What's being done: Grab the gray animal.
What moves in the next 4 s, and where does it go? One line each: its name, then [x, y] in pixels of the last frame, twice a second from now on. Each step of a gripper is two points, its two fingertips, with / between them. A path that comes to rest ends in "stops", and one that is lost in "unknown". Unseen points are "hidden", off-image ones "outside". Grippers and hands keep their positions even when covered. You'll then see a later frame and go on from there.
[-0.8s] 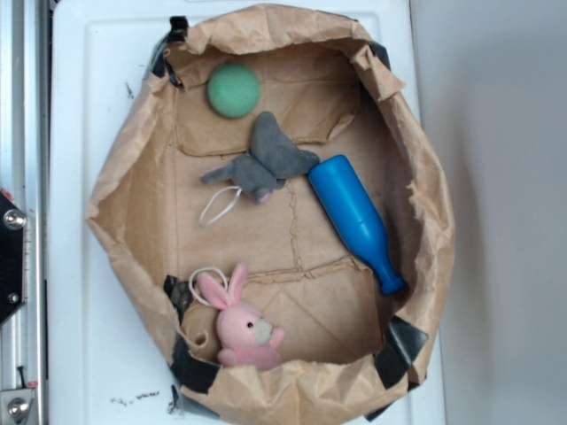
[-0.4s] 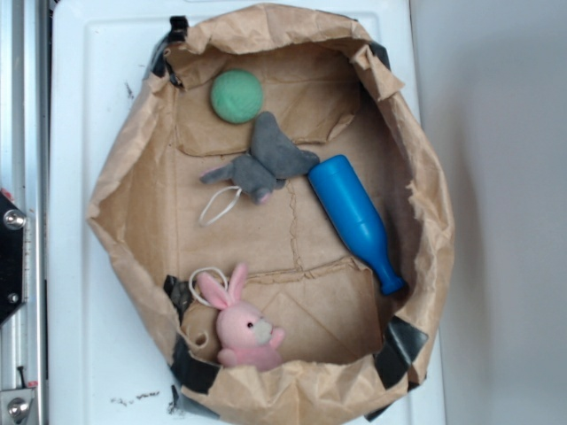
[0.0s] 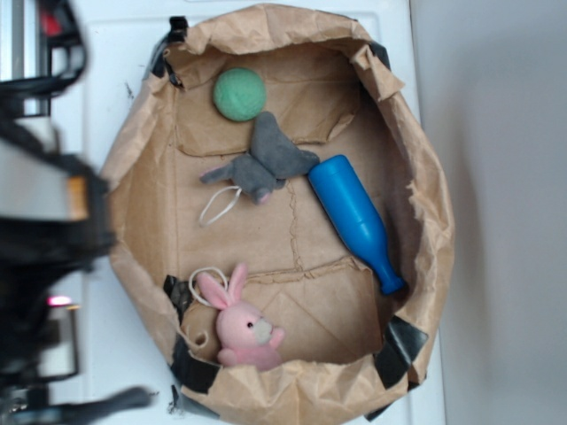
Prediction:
gray plush animal: [265, 160] [265, 160] [265, 160] [265, 160] [253, 163] [240, 166] [233, 170] [235, 167] [244, 160]
black robot gripper: outside outside [228, 233]/[202, 138] [257, 206]/[223, 119] [264, 188]/[236, 129] [263, 176]/[243, 144] [256, 180]/[237, 149] [260, 176]/[239, 144] [271, 167]/[249, 133]

